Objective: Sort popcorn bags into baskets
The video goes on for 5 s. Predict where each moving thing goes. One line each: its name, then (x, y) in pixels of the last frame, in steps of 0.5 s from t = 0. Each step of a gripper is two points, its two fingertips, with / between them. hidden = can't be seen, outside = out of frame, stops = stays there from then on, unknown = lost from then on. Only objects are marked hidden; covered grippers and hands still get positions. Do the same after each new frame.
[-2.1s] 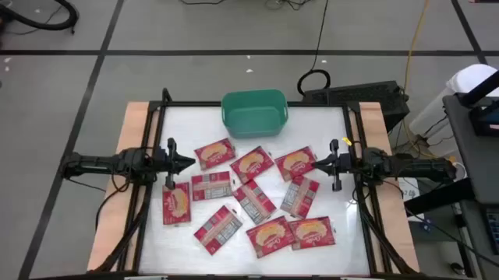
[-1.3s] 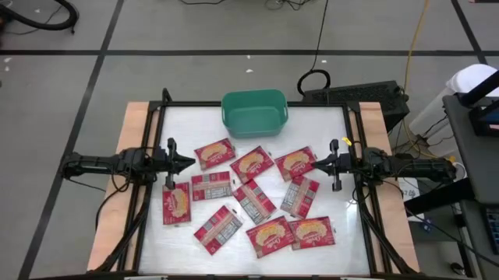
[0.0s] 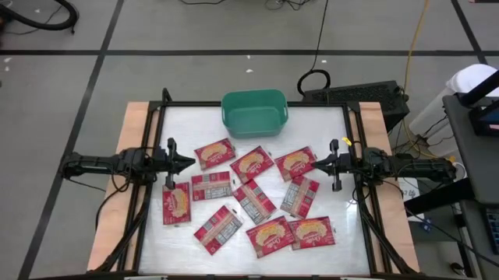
robot's left gripper: (196, 161)/(196, 163) (196, 161)/(196, 163) (196, 161)/(196, 163) (185, 145)/(185, 147) (173, 119)/(173, 121) (181, 93)/(182, 95) (214, 110)/(215, 112) (217, 140)/(218, 142) (219, 163)/(219, 165) (228, 172)/(229, 181) (236, 173)/(235, 187)
robot's right gripper: (310, 167)/(310, 167) (310, 167)/(310, 167) (310, 167)/(310, 167) (310, 167)/(310, 167) (310, 167)/(310, 167) (310, 167)/(310, 167) (312, 162)/(312, 162) (318, 150)/(318, 150) (315, 130)/(315, 130) (289, 144)/(289, 144) (285, 171)/(285, 171)

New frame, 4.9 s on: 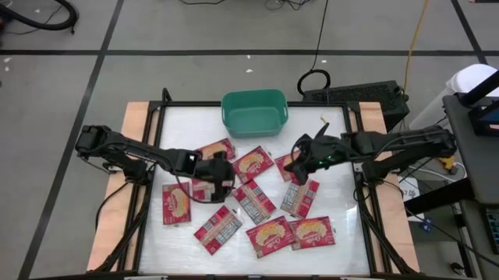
red popcorn bag: (252, 164) (252, 164) (254, 163) (255, 164) (256, 166) (255, 164) (253, 159) (251, 154) (251, 147) (251, 144) (254, 156)
robot's left gripper: (236, 174)/(236, 188) (237, 164)/(236, 179) (236, 166)/(236, 177) (244, 172)/(244, 172) (248, 172)/(248, 172) (246, 167)/(246, 167) (242, 159)/(242, 159) (239, 149)/(239, 149) (237, 139)/(237, 139) (246, 144)/(246, 144) (254, 156)/(254, 156)
robot's right gripper: (284, 169)/(284, 169) (288, 170)/(288, 170) (290, 167)/(290, 167) (289, 167)/(289, 167) (282, 166)/(282, 166) (284, 166)/(284, 166) (269, 179)/(269, 179) (262, 167)/(263, 167) (260, 159)/(261, 160) (262, 145)/(266, 153) (263, 142)/(267, 152)

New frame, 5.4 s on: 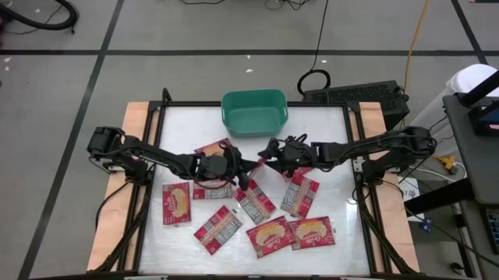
red popcorn bag: (257, 166) (255, 170) (253, 174) (260, 158) (270, 137) (274, 122) (270, 115) (263, 105) (258, 98) (257, 99) (255, 102)
robot's left gripper: (258, 164)/(258, 164) (259, 169)/(259, 169) (250, 168)/(252, 174) (223, 140)/(227, 147) (219, 116)/(224, 120) (220, 112)/(225, 115) (224, 107)/(230, 111) (223, 102)/(229, 107) (226, 107)/(230, 111) (226, 108)/(230, 112) (223, 105)/(227, 109)
robot's right gripper: (258, 155)/(264, 163) (259, 160)/(262, 163) (260, 167)/(260, 168) (266, 162)/(267, 162) (282, 135)/(283, 135) (284, 119)/(284, 118) (279, 112)/(279, 112) (268, 99)/(268, 99) (264, 97)/(264, 97) stops

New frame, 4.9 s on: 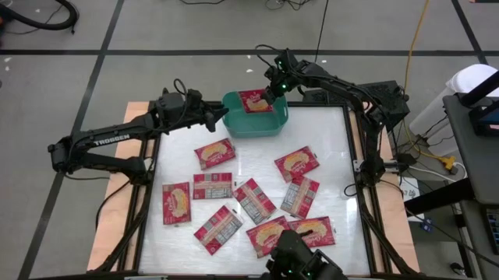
red popcorn bag: (255, 100) (255, 107) (253, 114) (252, 121) stops
red popcorn bag: (215, 153) (215, 153) (215, 153) (215, 153) (215, 153) (215, 153) (216, 153) (219, 152) (223, 150) (224, 153) (231, 160)
robot's left gripper: (224, 105)/(228, 109) (220, 101)/(224, 104) (218, 99)/(223, 103) (215, 115)/(220, 118) (200, 142)/(206, 144) (196, 168)/(202, 168) (199, 165)/(204, 166) (206, 160)/(206, 160) (210, 155)/(210, 155) (215, 155)/(215, 156) (223, 161)/(223, 161)
robot's right gripper: (260, 98)/(261, 97) (258, 103)/(259, 103) (256, 108)/(258, 106) (258, 106)/(262, 101) (262, 99)/(266, 93) (260, 108)/(265, 103) (259, 113)/(263, 107) (261, 115)/(265, 109) (261, 122)/(264, 115) (242, 131)/(244, 120) (235, 148)/(234, 136)

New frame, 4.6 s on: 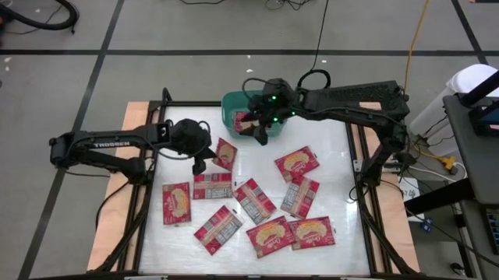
red popcorn bag: (225, 154) (232, 161) (236, 164) (245, 166) (252, 137) (253, 100) (247, 88) (246, 77) (249, 74) (249, 79) (249, 84)
robot's left gripper: (217, 156)/(217, 156) (225, 162)/(225, 162) (227, 159)/(227, 159) (224, 139)/(226, 144) (219, 132)/(223, 135) (222, 122)/(226, 125) (218, 93)/(223, 95) (216, 85)/(221, 87) (224, 78)/(227, 79) (228, 83)/(228, 83) (228, 86)/(228, 86)
robot's right gripper: (239, 134)/(240, 123) (234, 152)/(233, 141) (235, 160)/(234, 156) (243, 155)/(243, 155) (253, 126)/(253, 126) (260, 89)/(260, 89) (255, 75)/(255, 75) (263, 69)/(263, 69) (265, 68)/(265, 68) (263, 72)/(263, 72) (262, 76)/(262, 76)

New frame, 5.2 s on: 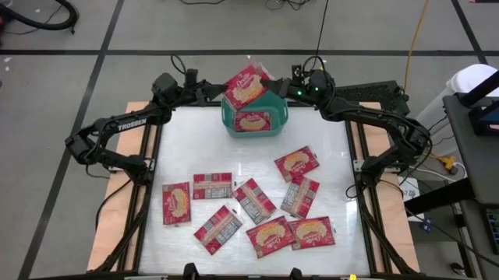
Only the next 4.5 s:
red popcorn bag: (248, 86) (250, 86) (255, 102) (253, 115) (250, 121) stops
robot's left gripper: (228, 87)/(227, 87) (234, 80)/(234, 80) (244, 94)/(244, 95) (241, 106)/(242, 107) (240, 105)/(241, 107) (239, 106)/(240, 108) (232, 141)/(233, 143) (234, 149)/(235, 151) (239, 149)/(239, 152) (241, 148)/(242, 151)
robot's right gripper: (261, 81)/(261, 81) (283, 96)/(286, 95) (286, 101)/(290, 99) (286, 101)/(290, 99) (286, 101)/(290, 99) (294, 127)/(300, 126) (308, 147)/(316, 144) (312, 164)/(322, 160) (309, 170)/(318, 166) (306, 167)/(314, 166)

